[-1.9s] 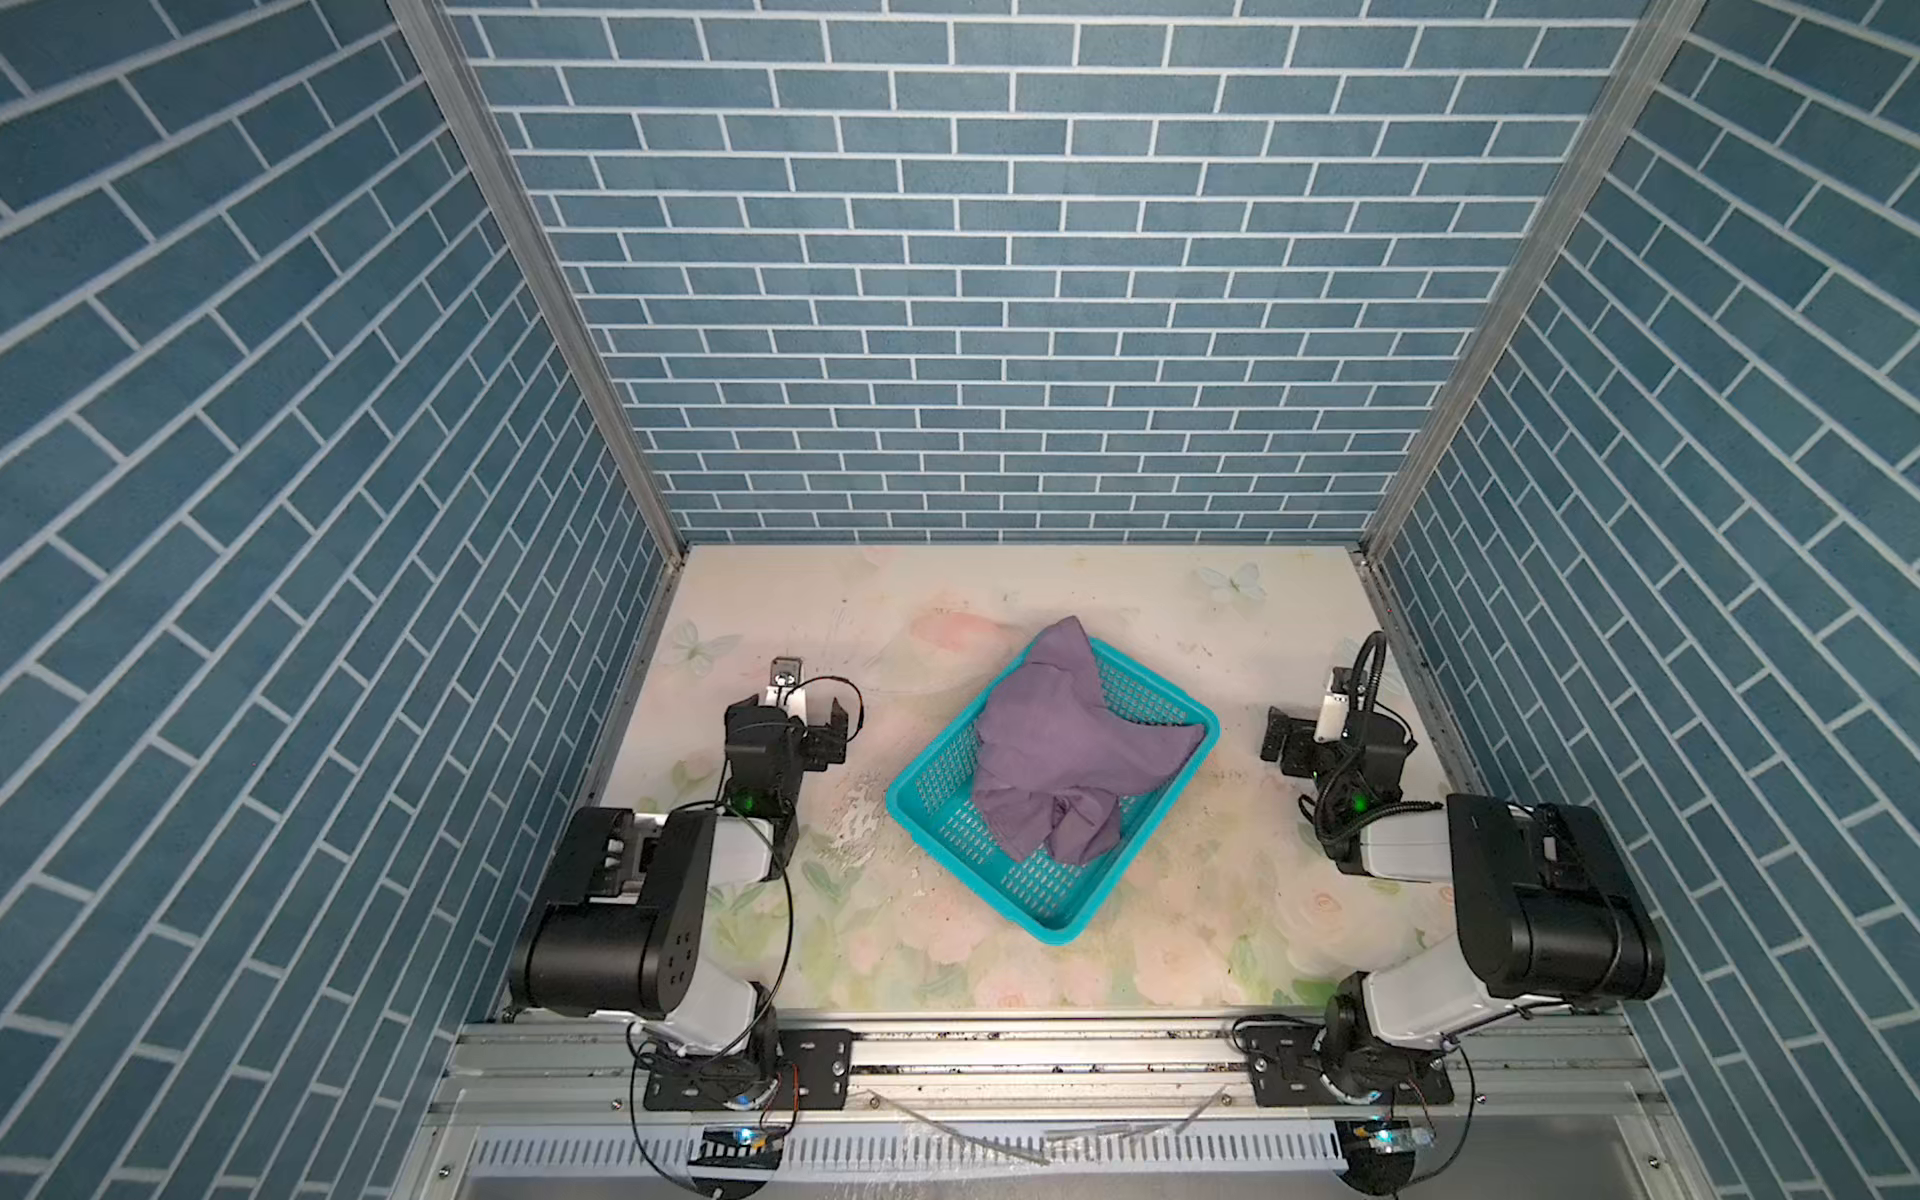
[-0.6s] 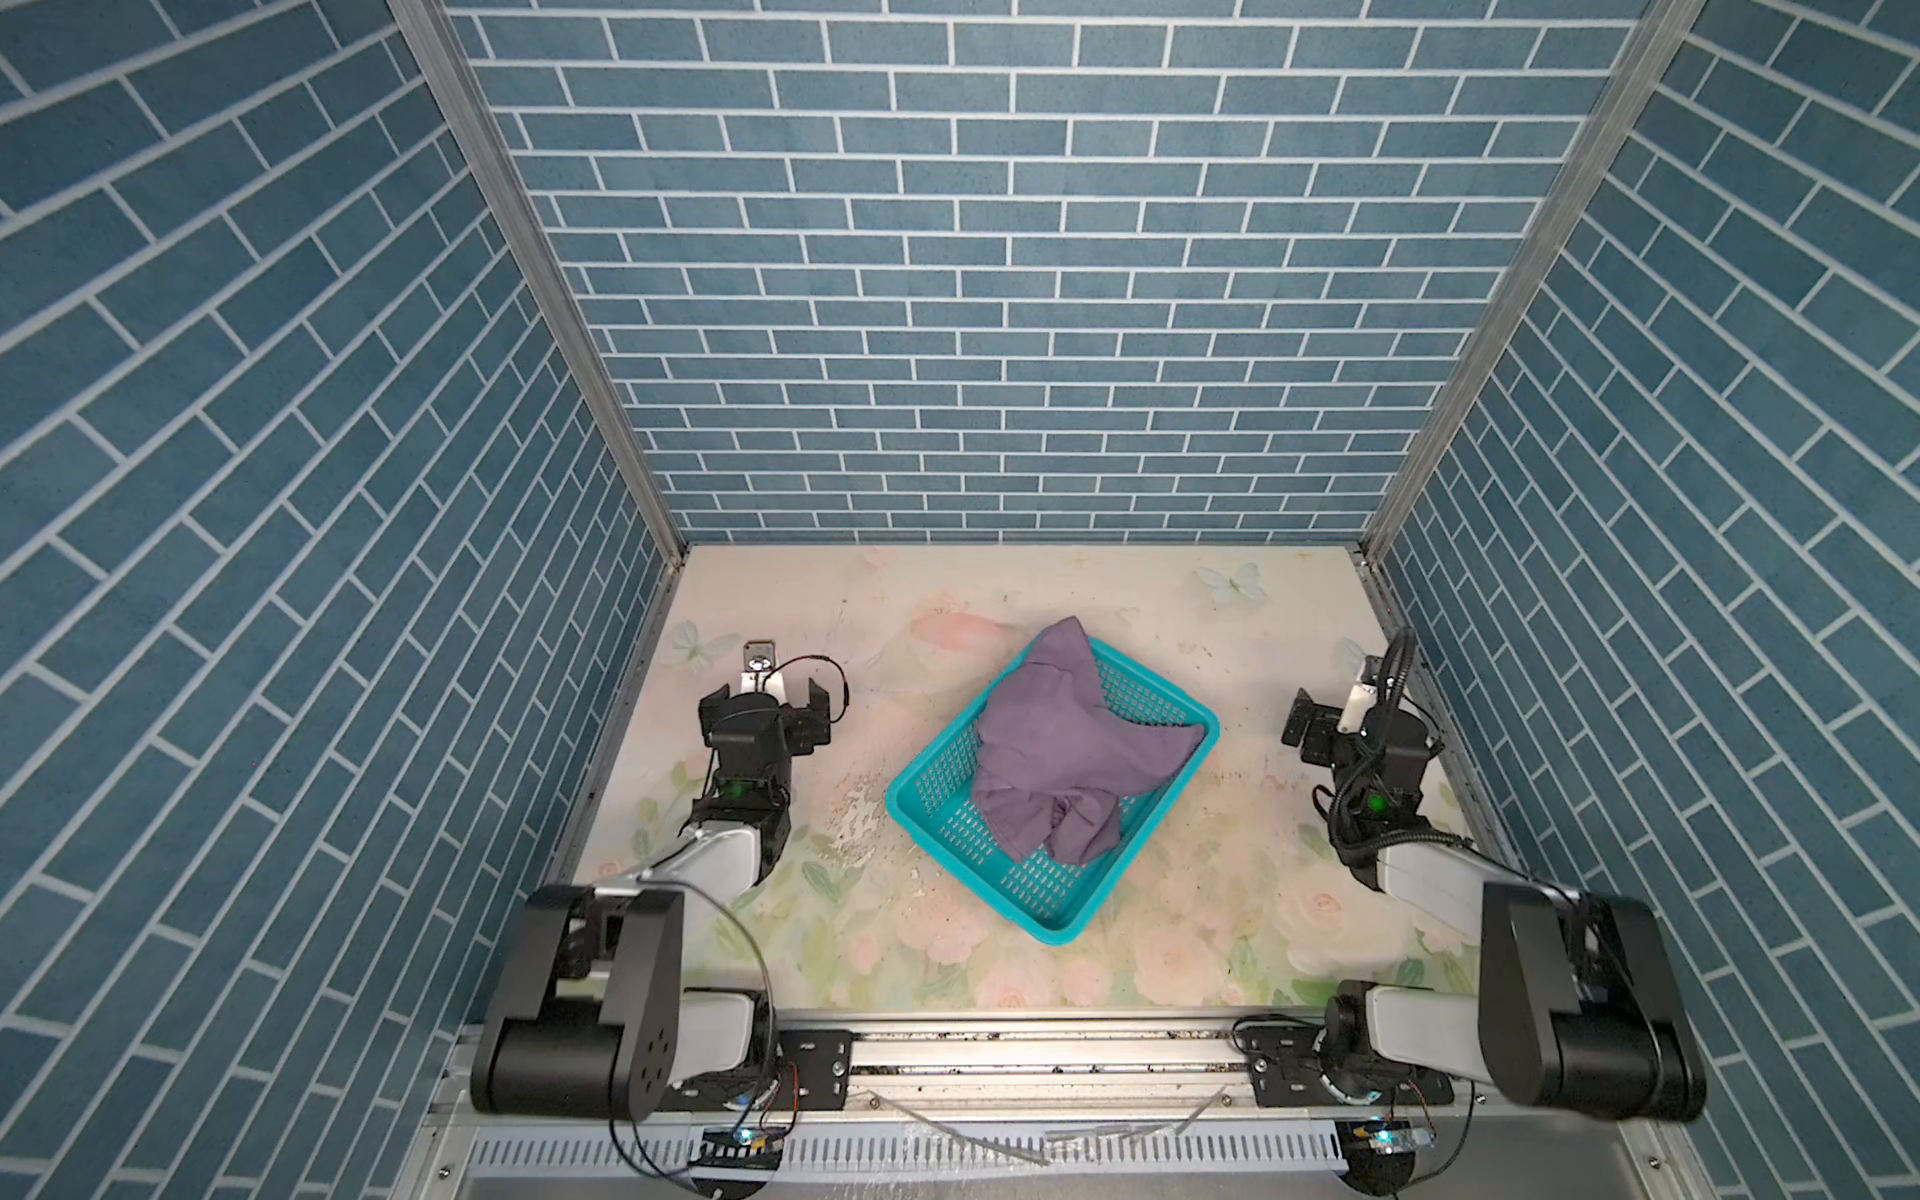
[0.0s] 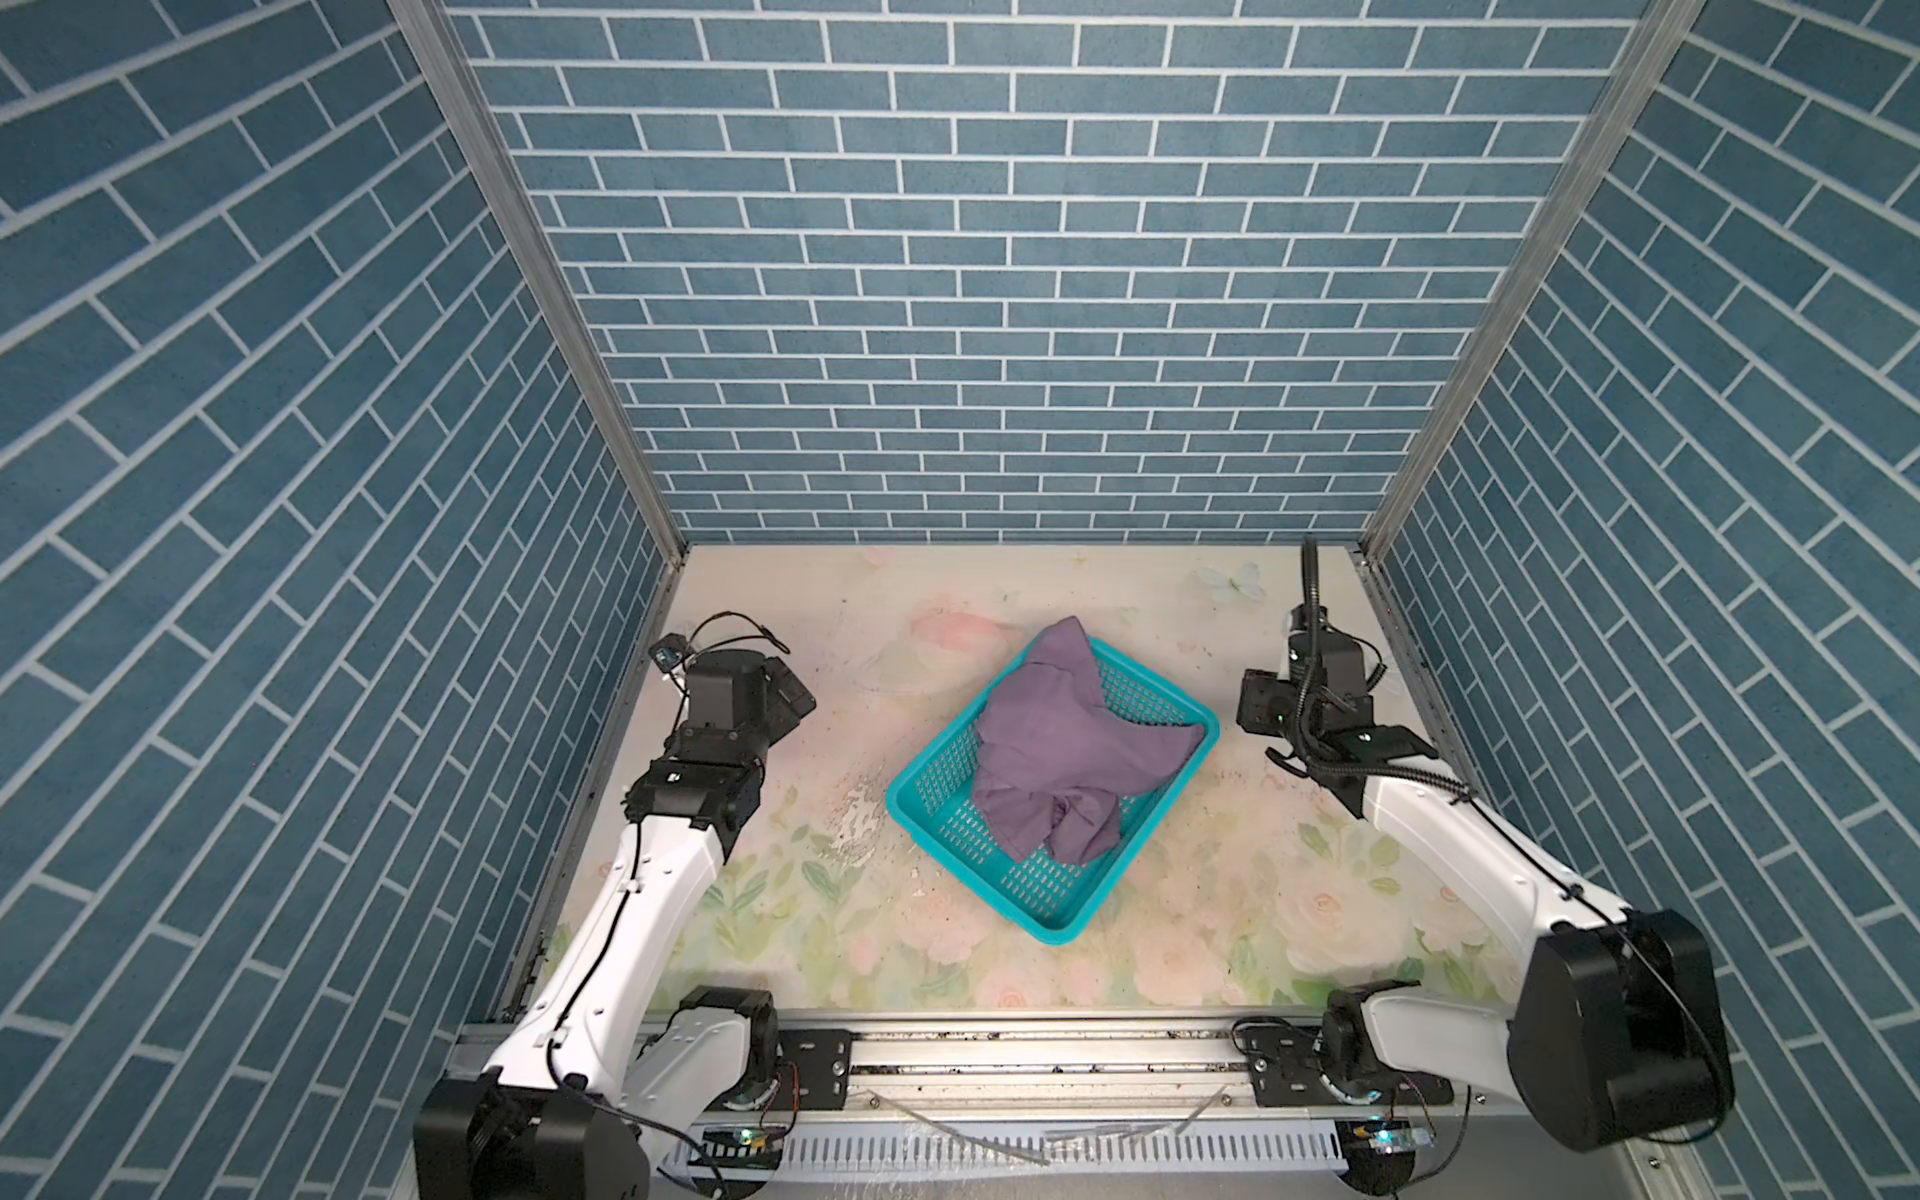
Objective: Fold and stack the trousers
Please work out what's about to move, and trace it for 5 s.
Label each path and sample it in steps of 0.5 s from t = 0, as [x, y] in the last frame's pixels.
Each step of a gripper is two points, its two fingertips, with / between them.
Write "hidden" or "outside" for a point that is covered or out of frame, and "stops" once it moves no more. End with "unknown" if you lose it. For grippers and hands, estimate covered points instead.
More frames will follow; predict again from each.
purple trousers: [1065, 750] [1065, 750] [1068, 750] [1191, 702] [1186, 700] [1199, 653] [1040, 640] [974, 700] [966, 720] [958, 721] [916, 728]
teal plastic basket: [1053, 786] [1053, 786] [1059, 783] [1188, 708] [1183, 708] [1189, 667] [1155, 659] stops
left gripper: [741, 675]/[801, 687] [876, 777]/[912, 816] [939, 765]/[957, 789] [1056, 636]/[1074, 660] [879, 621]/[904, 650] [781, 664]/[810, 701] [753, 673]/[785, 716] [770, 665]/[801, 710] [907, 652]/[922, 690] [975, 687]/[981, 704] [882, 701]/[890, 714]
right gripper: [1245, 684]/[1272, 729] [1185, 696]/[1194, 660] [1185, 693]/[1194, 660] [1236, 684]/[1245, 639] [1186, 684]/[1192, 644] [1193, 598]/[1196, 580] [1017, 566]/[1022, 554] [1003, 656]/[1016, 629] [1129, 674]/[1139, 634] [1171, 677]/[1180, 635] [1176, 685]/[1183, 643]

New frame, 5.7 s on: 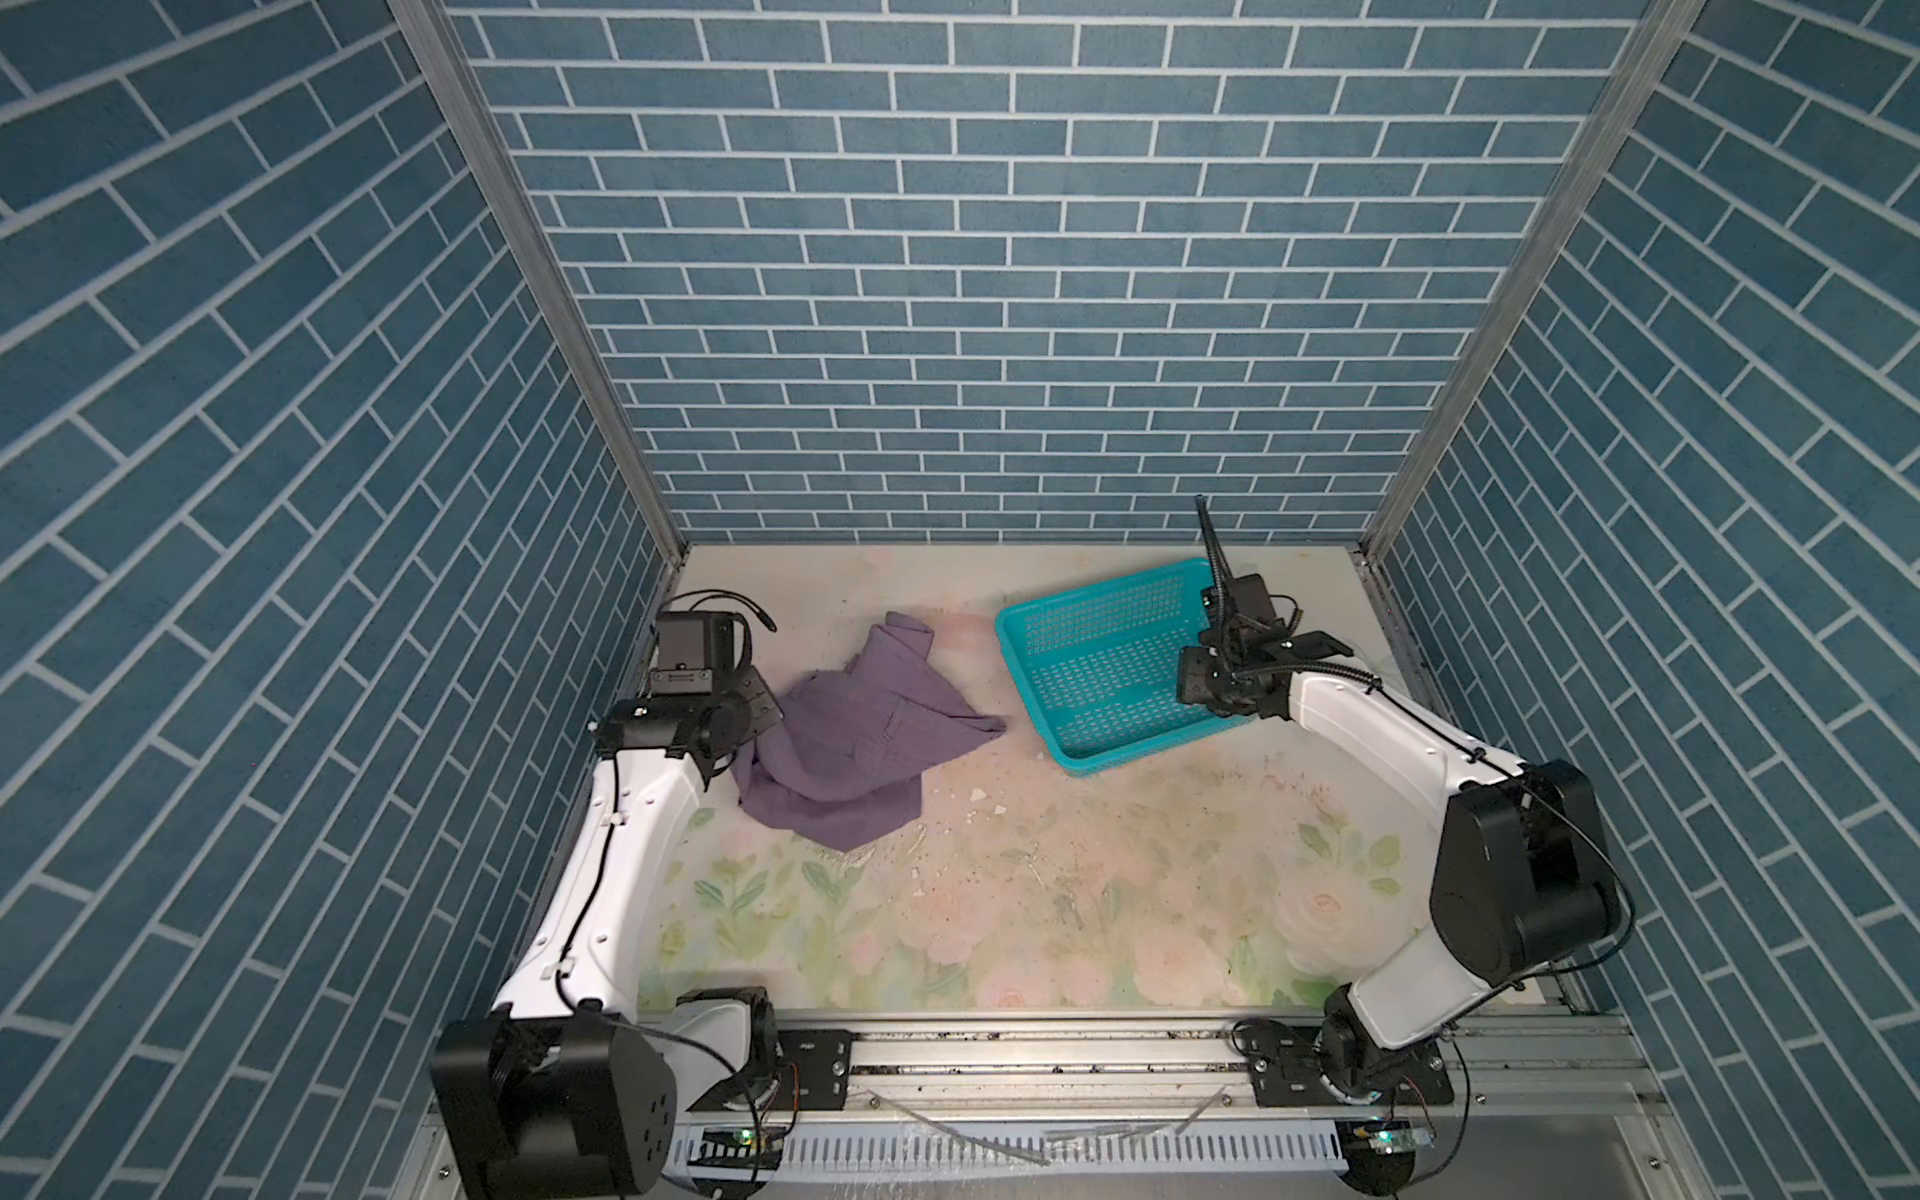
purple trousers: [858, 738] [860, 738] [866, 738] [874, 737] [880, 735] [882, 735] [883, 735] [893, 727] [926, 701] [919, 724] [912, 747]
teal plastic basket: [1146, 660] [1146, 660] [1170, 652] [1239, 629] [1286, 611] [1306, 599] [1314, 582] stops
left gripper: [753, 720]/[762, 729] [799, 726]/[808, 738] [831, 731]/[839, 743] [854, 721]/[860, 733] [863, 717]/[869, 729] [867, 717]/[873, 729] [869, 715]/[875, 727] [884, 687]/[890, 699] [914, 606]/[920, 620] [955, 621]/[959, 648] [996, 636]/[999, 675]
right gripper: [1182, 696]/[1188, 654] [1048, 695]/[1042, 664] [1047, 685]/[1041, 670] [1116, 658]/[1110, 643] [1156, 621]/[1151, 606] [1163, 587]/[1160, 572] [1173, 569]/[1170, 551] [1163, 578]/[1159, 544] [1122, 628]/[1111, 581] [1105, 664]/[1103, 622] [1089, 699]/[1095, 663]

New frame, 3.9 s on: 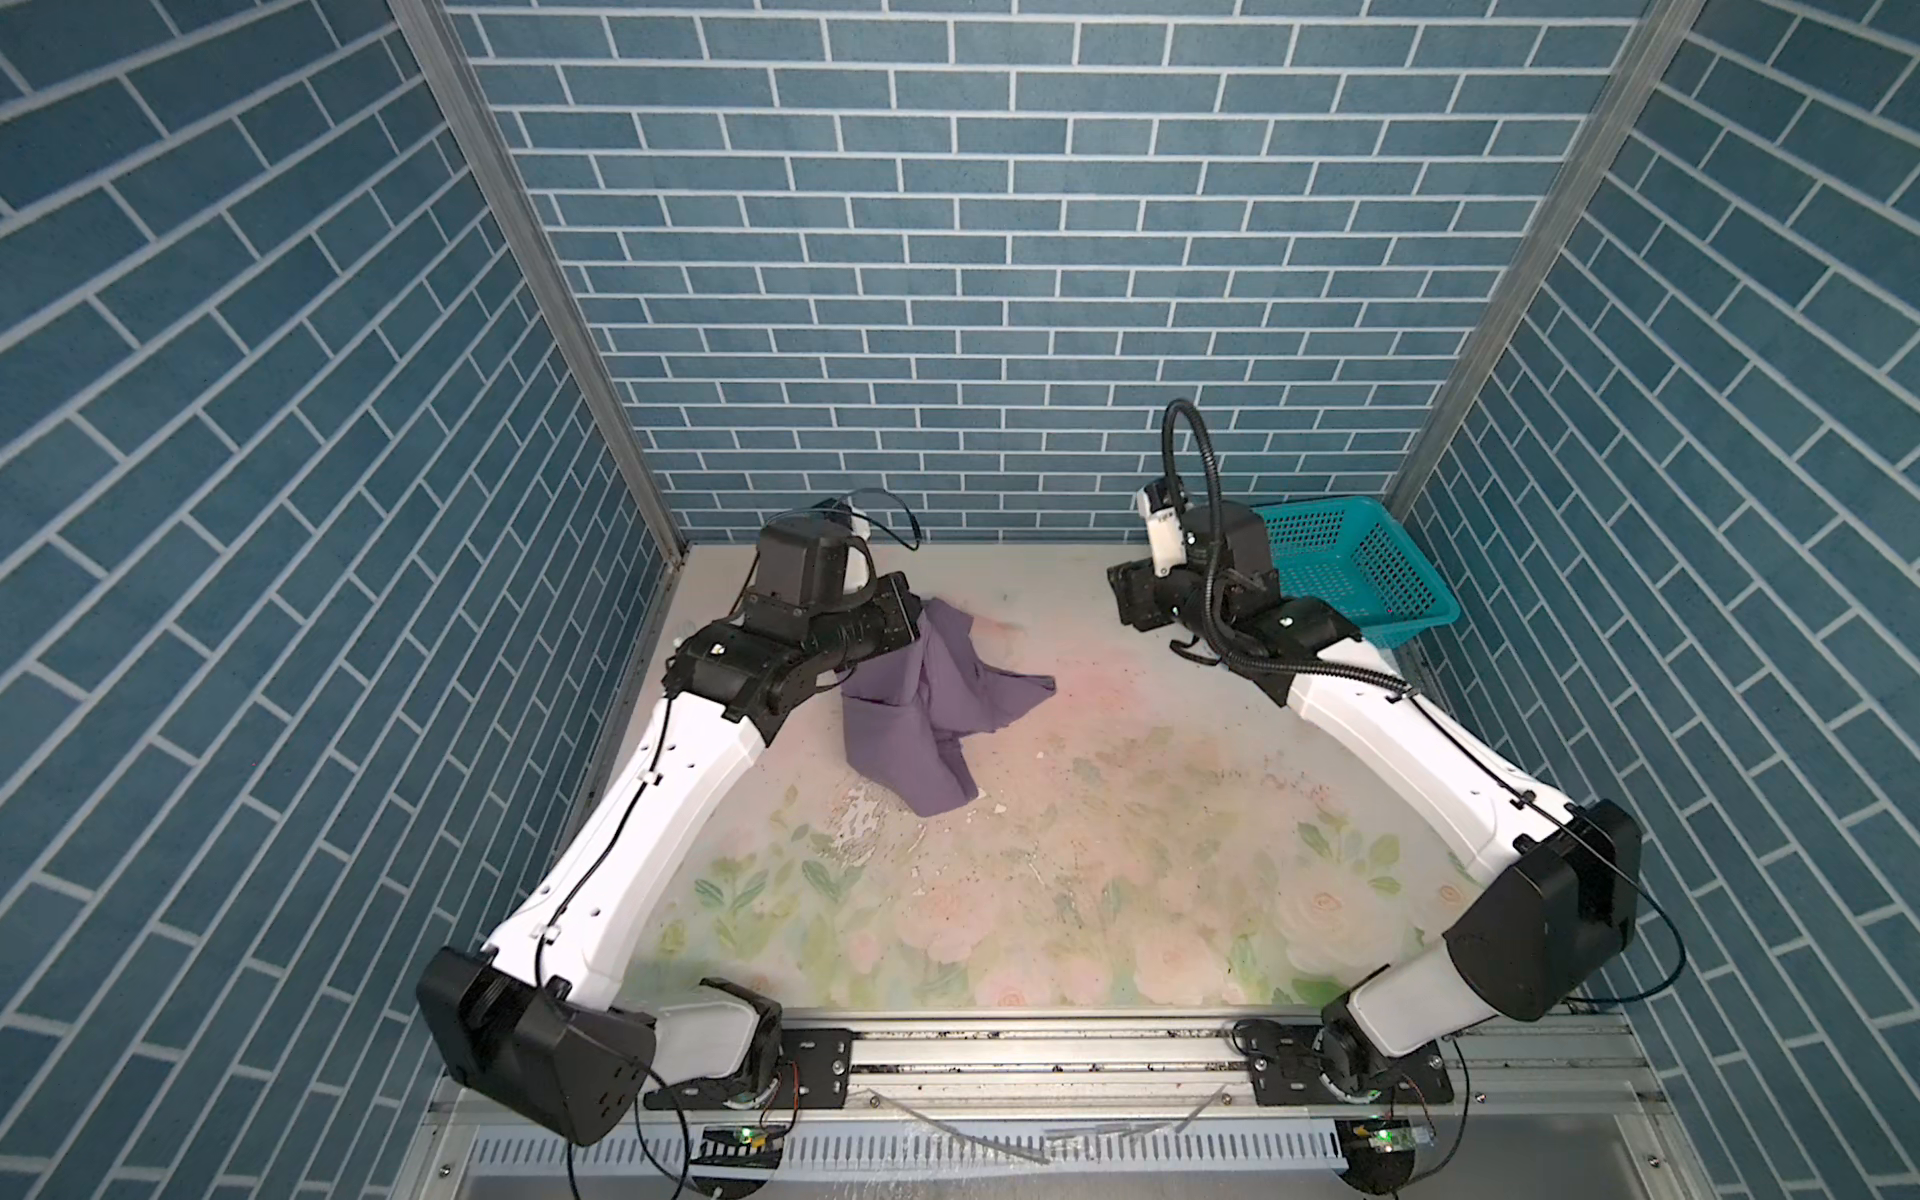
purple trousers: [927, 696] [920, 719] [913, 742] [912, 747] [916, 739] [973, 669] [960, 707] [938, 745] [930, 756] [932, 756] [977, 719]
left gripper: [906, 603]/[912, 615] [947, 618]/[952, 642] [988, 633]/[991, 670] [1032, 669]/[1035, 701] [1027, 670]/[1032, 682] [1037, 502]/[1037, 517] [923, 546]/[925, 559] [816, 626]/[833, 656] [839, 728]/[859, 770] [886, 738]/[894, 773] [901, 566]/[913, 612]
right gripper: [1125, 621]/[1113, 573] [1109, 656]/[1105, 614] [1092, 692]/[1097, 655] [1138, 694]/[1146, 658] [1153, 696]/[1160, 659] [1165, 688]/[1148, 641] [1101, 691]/[1074, 645] [1066, 704]/[1046, 664] [1053, 718]/[1046, 684] [1043, 703]/[1042, 683] [1066, 614]/[1066, 602]

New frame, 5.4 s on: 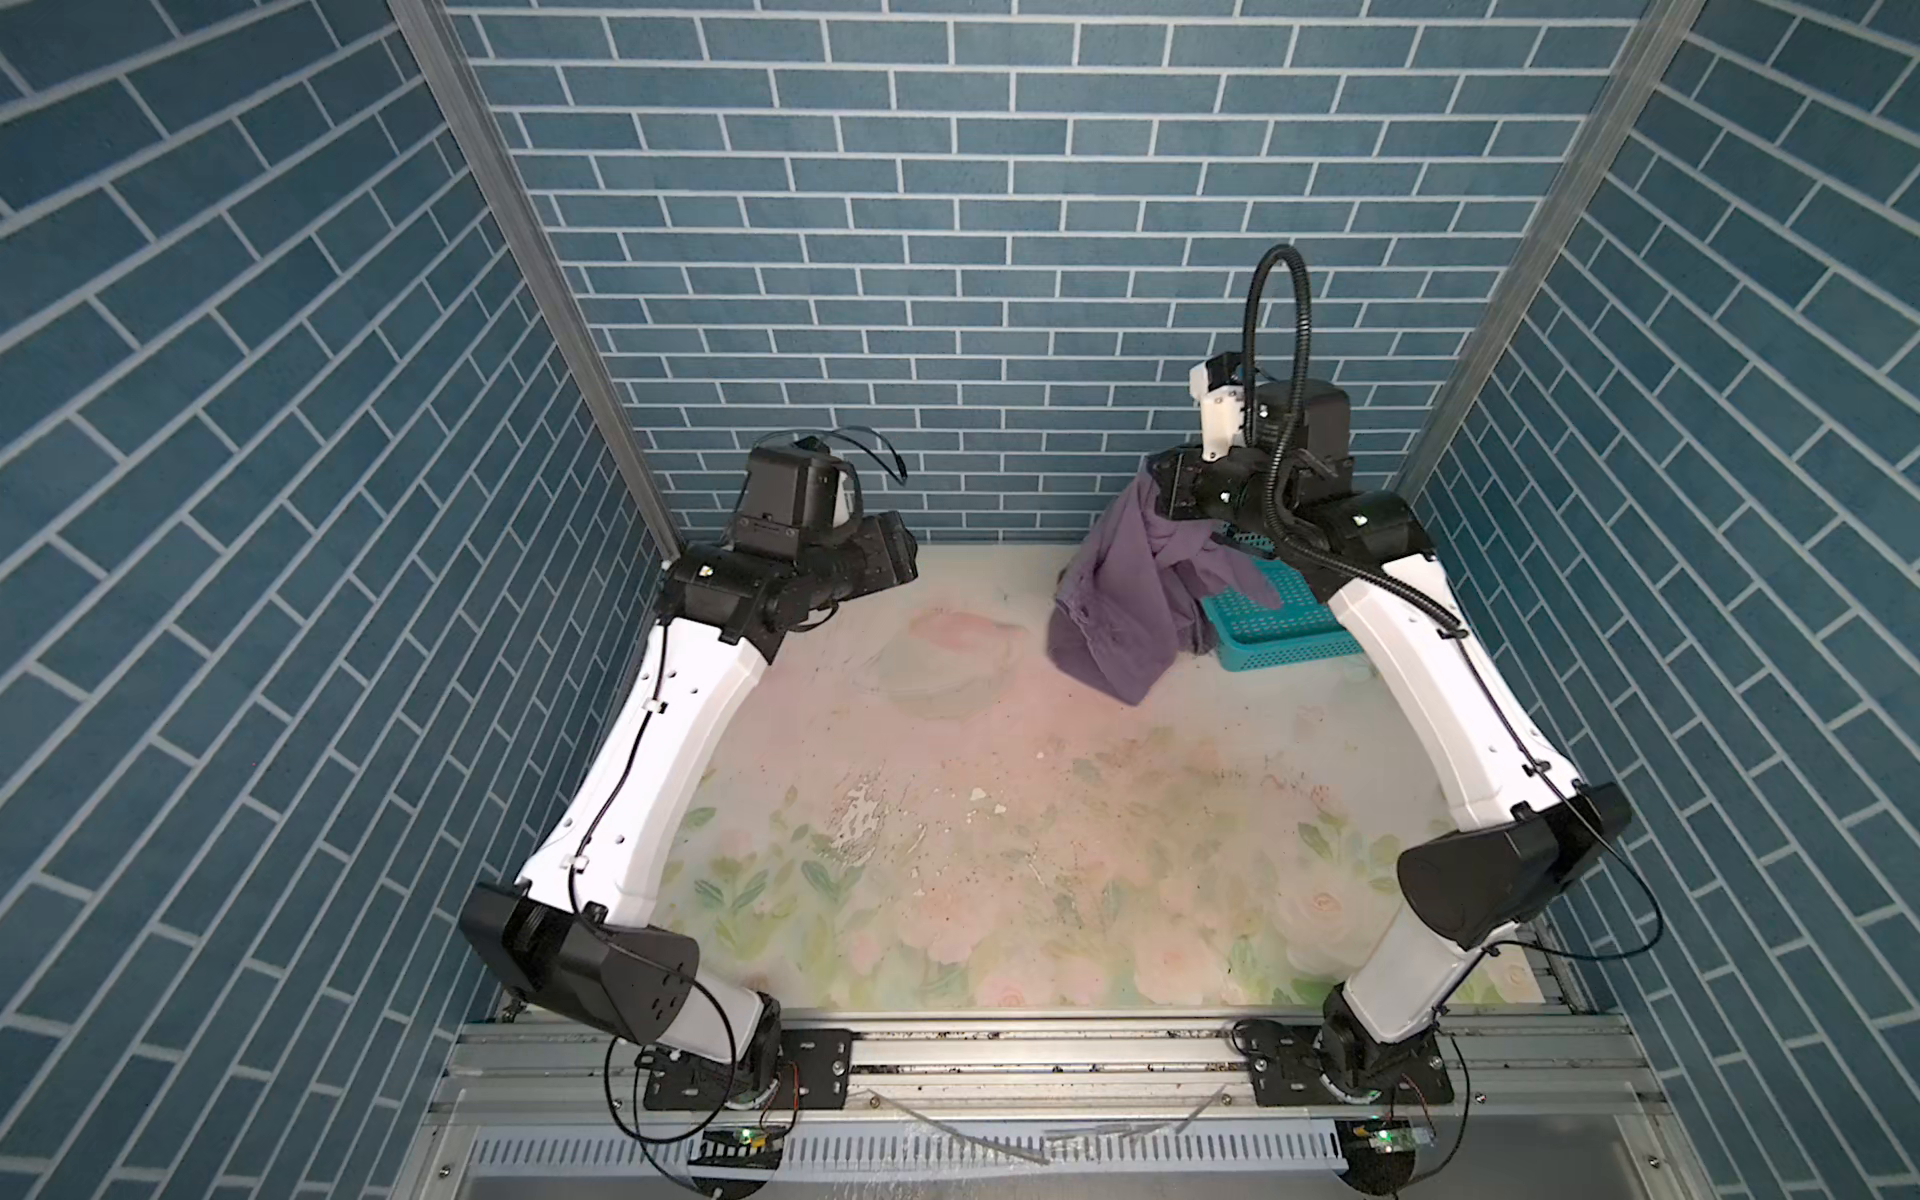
purple trousers: [1140, 594] [1104, 627] [1078, 721] [1053, 816] [1053, 816] [1057, 816] [1011, 777] [932, 713] [852, 648] [893, 628] [933, 607]
left gripper: [903, 528]/[915, 576] [945, 603]/[957, 648] [918, 629]/[933, 672] [891, 654]/[909, 696] [880, 780]/[896, 825] [896, 817]/[904, 842] [876, 732]/[879, 744] [820, 606]/[825, 620] [765, 480]/[771, 495] stops
right gripper: [1152, 480]/[1152, 468] [1116, 525]/[1116, 513] [1154, 630]/[1154, 615] [1191, 735]/[1191, 717] [1127, 675]/[1116, 642] [1105, 662]/[1088, 621] [1079, 661]/[1056, 620] [1031, 647]/[1002, 609] [984, 633]/[948, 597] [1028, 580]/[1004, 553] [1072, 528]/[1059, 509]

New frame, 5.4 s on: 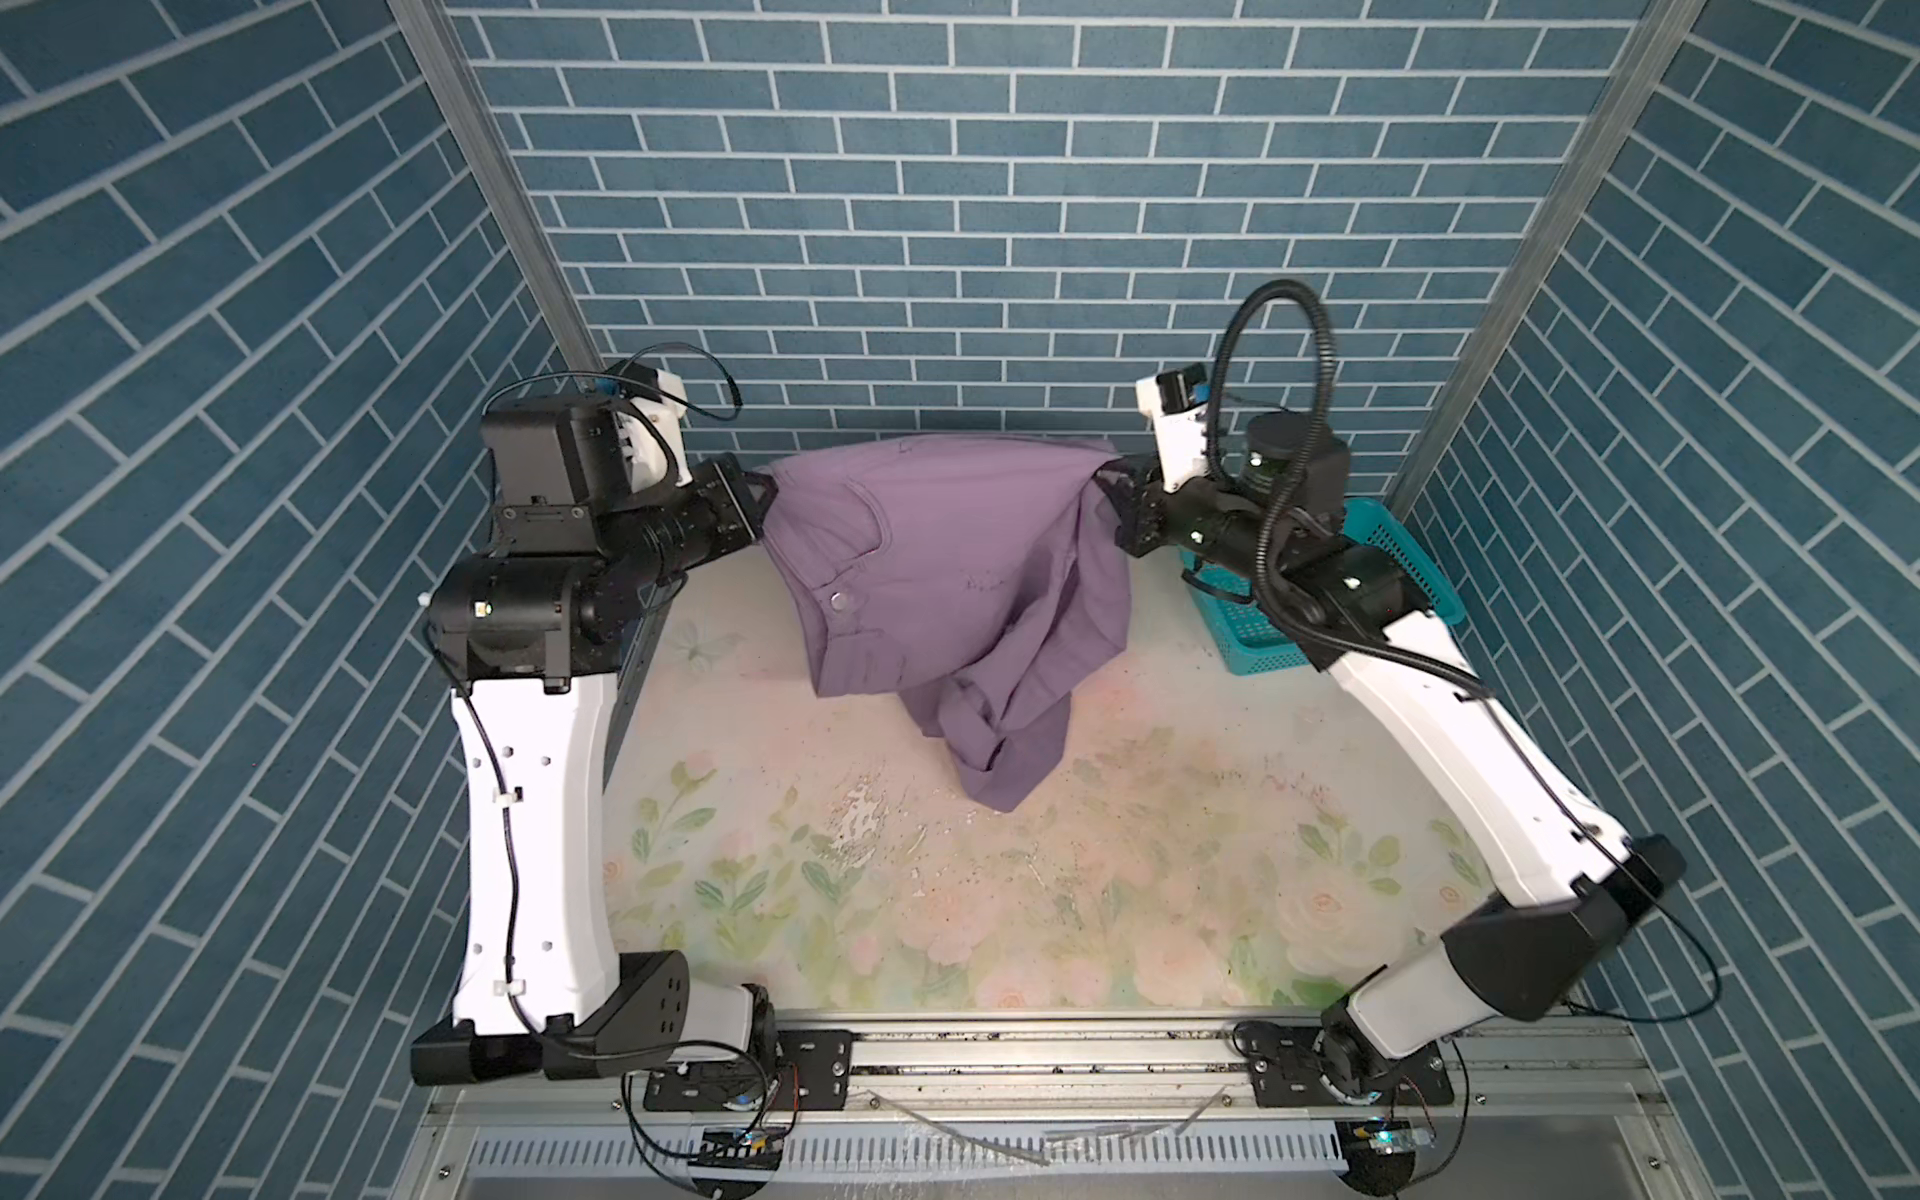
purple trousers: [966, 591] [904, 638] [862, 698] [884, 695] [957, 643] [1029, 591] [935, 623] [902, 669] [1005, 726] [1030, 721] [1019, 739]
left gripper: [765, 483]/[771, 495] [728, 514]/[734, 526] [709, 553]/[715, 565] [717, 547]/[723, 559] [745, 474]/[753, 486] [774, 402]/[783, 414] [778, 428]/[787, 440] [787, 472]/[796, 484] [828, 546]/[834, 558] [766, 616]/[771, 628] [754, 645]/[761, 657]
right gripper: [1107, 486]/[1104, 474] [1030, 647]/[1027, 626] [1052, 731]/[1048, 702] [1118, 713]/[1113, 693] [1279, 589]/[1280, 573] [1440, 465]/[1446, 453] [1128, 502]/[1130, 487] [1081, 701]/[1079, 684] [1293, 741]/[1296, 726] [1413, 646]/[1419, 634] [1354, 637]/[1359, 625]

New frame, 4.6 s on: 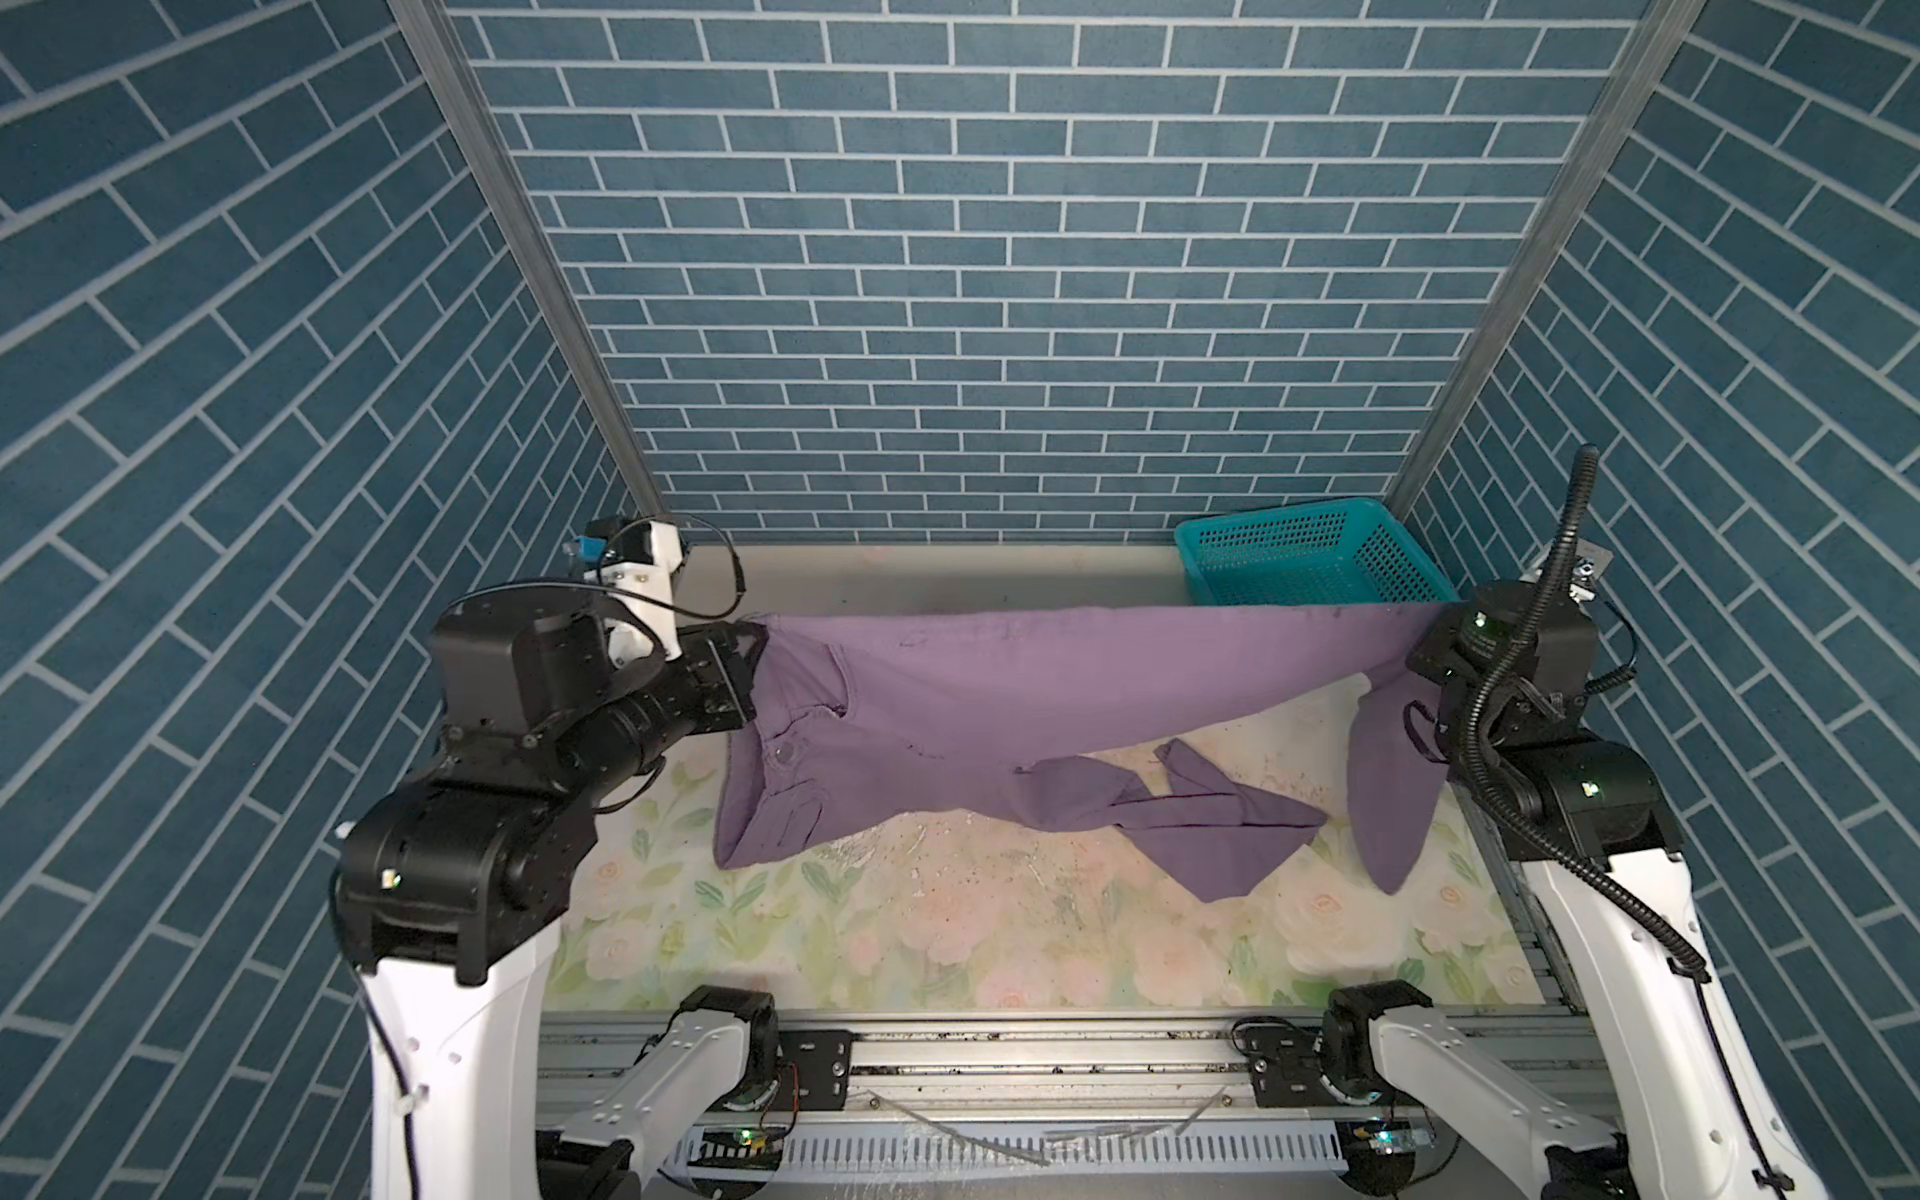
purple trousers: [1035, 720] [1014, 744] [990, 763] [942, 780] [942, 780] [938, 776] [999, 801] [1014, 854] [987, 831] stops
left gripper: [753, 630]/[759, 642] [755, 649]/[761, 661] [739, 658]/[745, 670] [683, 664]/[689, 676] [675, 667]/[681, 679] [676, 671]/[682, 683] [683, 704]/[689, 716] [680, 718]/[687, 730] [693, 663]/[699, 675] [723, 645]/[729, 657] [723, 645]/[729, 657]
right gripper: [1437, 627]/[1443, 615] [1334, 640]/[1338, 628] [1250, 668]/[1252, 651] [1182, 742]/[1179, 707] [1214, 775]/[1211, 748] [1261, 751]/[1262, 734] [1387, 760]/[1393, 748] [1439, 794]/[1448, 782] [1344, 777]/[1350, 765] [1328, 741]/[1352, 704] [1279, 668]/[1299, 638]

